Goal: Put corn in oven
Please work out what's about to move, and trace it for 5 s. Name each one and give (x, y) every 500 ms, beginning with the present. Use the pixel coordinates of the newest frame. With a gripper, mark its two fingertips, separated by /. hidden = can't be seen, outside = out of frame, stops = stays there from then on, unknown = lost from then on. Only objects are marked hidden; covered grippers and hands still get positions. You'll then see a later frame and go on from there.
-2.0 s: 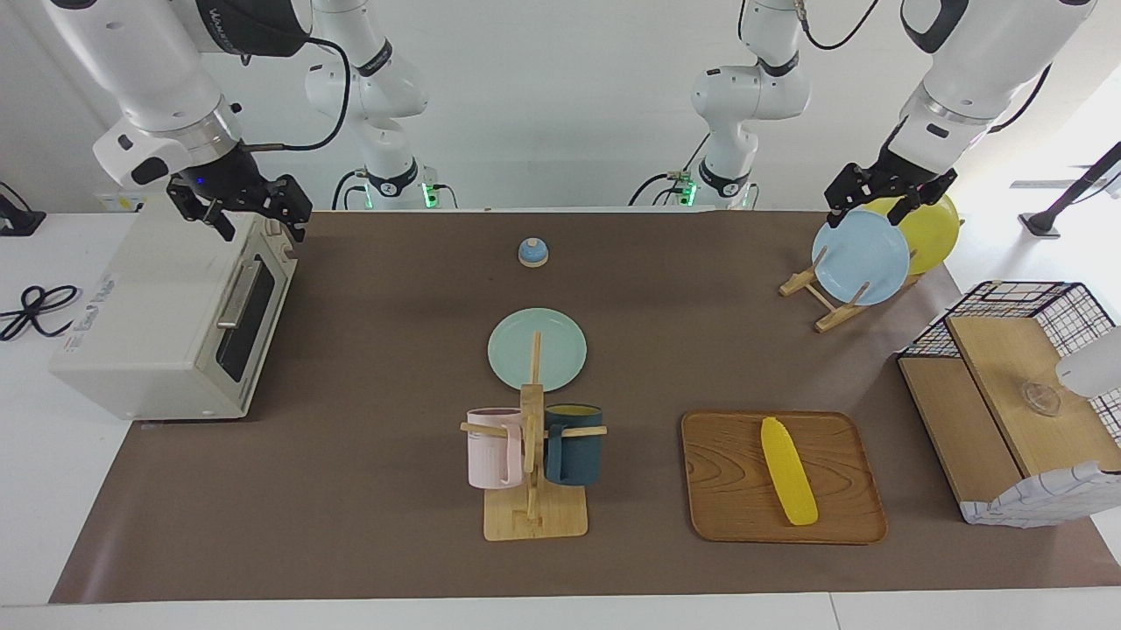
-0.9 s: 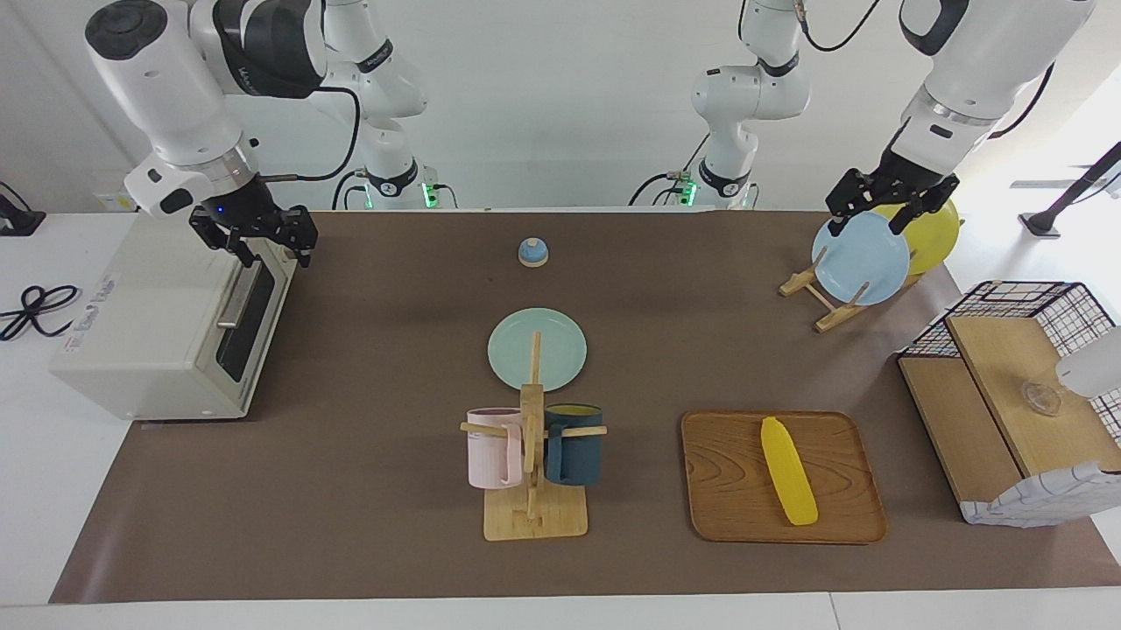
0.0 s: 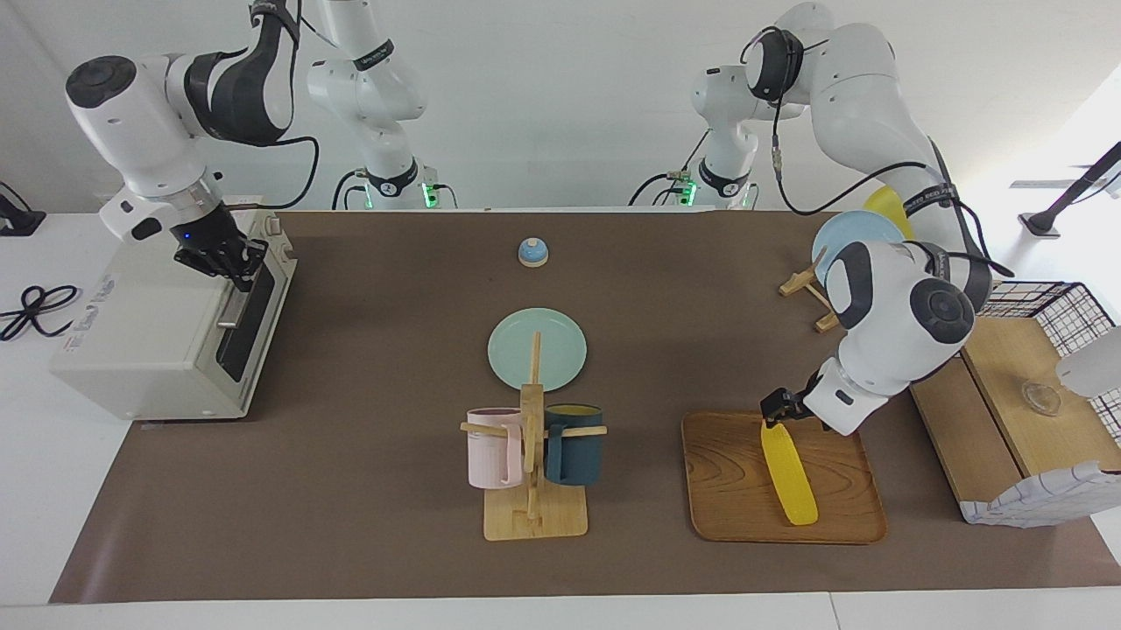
yellow corn cob: (788, 469) (788, 469) (788, 469) (790, 455) (686, 368) (583, 343) (555, 342) (549, 347) stops
oven door with glass window: (250, 320) (250, 320) (250, 320) (255, 322) (273, 325) (287, 332) (299, 340) (305, 345) stops
robot's left gripper: (774, 424)/(827, 425) (773, 460)/(825, 463) (769, 475)/(816, 478) (774, 462)/(804, 465) (662, 366)/(692, 366) (547, 343)/(576, 343) (532, 350)/(560, 350) (531, 352)/(566, 352) (566, 352)/(613, 349) (720, 314)/(771, 310) (813, 259)/(869, 257)
robot's right gripper: (244, 288)/(245, 288) (241, 295)/(241, 295) (241, 296)/(241, 296) (258, 299)/(259, 299) (302, 320)/(303, 320) (332, 347)/(333, 347) (355, 351)/(356, 351) (379, 350)/(379, 350) (415, 344)/(440, 343) (524, 317)/(572, 319) (570, 346)/(607, 351)

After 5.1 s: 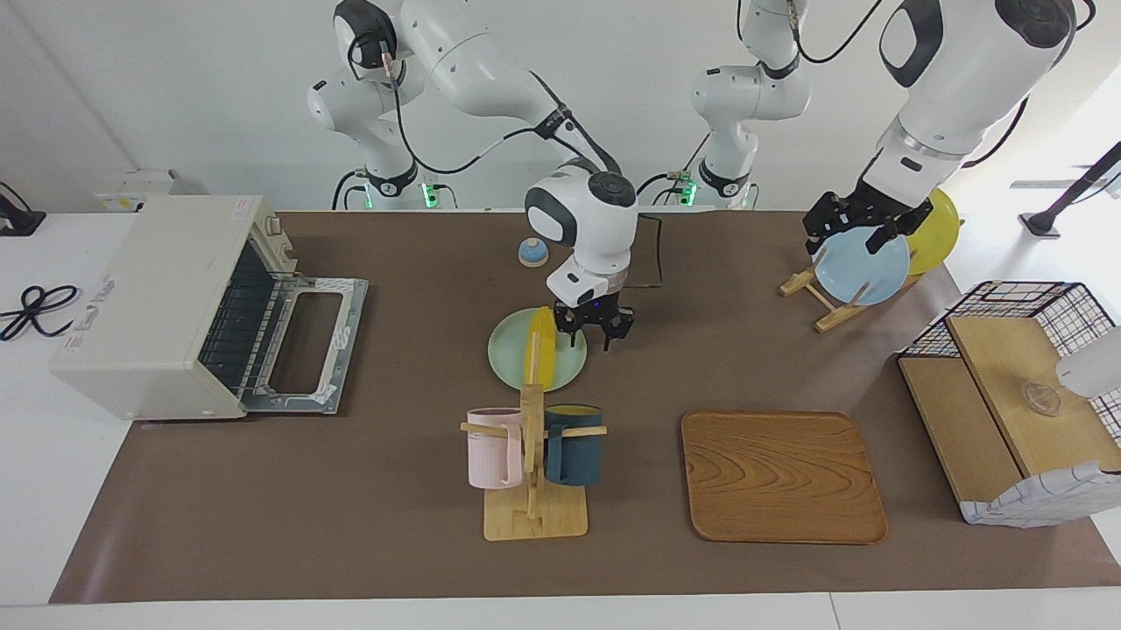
yellow corn cob: (541, 348) (518, 340) (495, 332) (420, 323) (304, 312) (240, 324) (236, 324) (237, 324) (242, 324) stops
pale green plate: (536, 350) (516, 341) (496, 333) (424, 322) (312, 309) (248, 325) (243, 324) (245, 323) stops
robot's left gripper: (814, 249)/(870, 247) (821, 245)/(877, 243) (826, 249)/(881, 246) (832, 252)/(889, 249) stops
robot's right gripper: (573, 347)/(603, 351) (577, 351)/(587, 352) (565, 336)/(566, 336) (464, 320)/(465, 321) (349, 307)/(351, 307) (291, 328)/(293, 328) (289, 325)/(291, 325) (289, 323)/(296, 325) (287, 323)/(300, 326) (325, 312)/(334, 314) (360, 341)/(360, 341)

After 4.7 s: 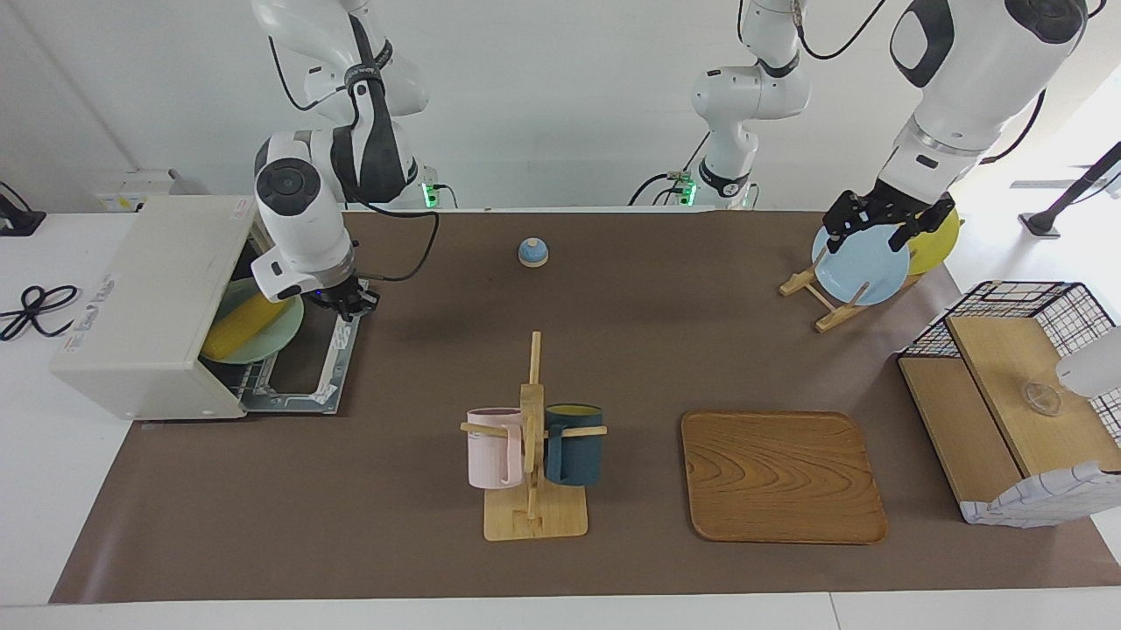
yellow corn cob: (247, 322) (247, 322) (247, 322) (247, 322) (246, 321) (232, 319) (217, 317) hidden hidden hidden hidden
pale green plate: (252, 320) (252, 320) (252, 320) (252, 320) (251, 320) (234, 319) (213, 318) stops
oven door with glass window: (306, 345) (306, 345) (306, 345) (306, 345) (305, 344) (288, 335) (263, 323) (251, 320) stops
robot's right gripper: (346, 317)/(346, 317) (365, 348)/(365, 348) (363, 352)/(363, 352) (363, 350)/(363, 350) (355, 349)/(355, 349) (326, 324)/(326, 324) (241, 295)/(241, 296) (236, 252)/(237, 252) (265, 235)/(281, 236) (266, 213)/(331, 212) (254, 204)/(322, 204)

